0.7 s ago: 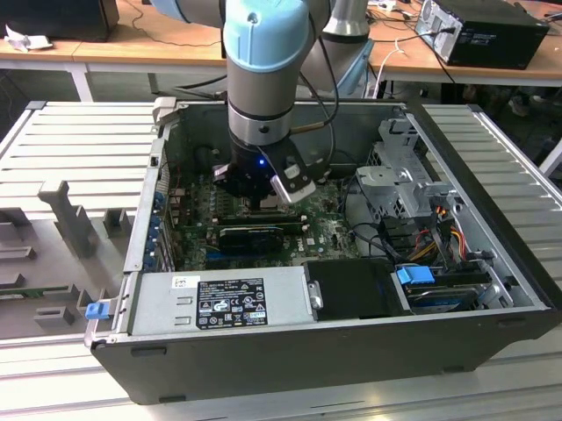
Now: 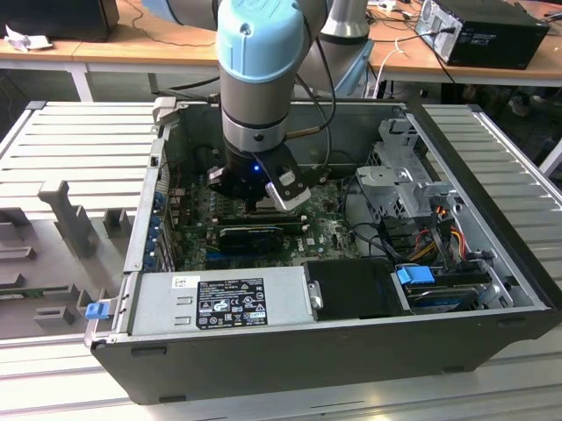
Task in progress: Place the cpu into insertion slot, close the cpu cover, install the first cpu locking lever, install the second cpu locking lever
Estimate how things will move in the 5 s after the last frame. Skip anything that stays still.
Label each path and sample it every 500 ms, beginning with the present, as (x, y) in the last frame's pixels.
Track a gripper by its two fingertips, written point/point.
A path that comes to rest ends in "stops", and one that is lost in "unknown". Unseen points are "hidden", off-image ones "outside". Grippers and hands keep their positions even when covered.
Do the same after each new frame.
gripper: (251, 209)/(250, 209) (248, 210)/(248, 210) (247, 213)/(247, 213) (247, 214)/(246, 214) (246, 215)/(246, 215) (246, 216)/(245, 216) (244, 217)/(243, 217) stops

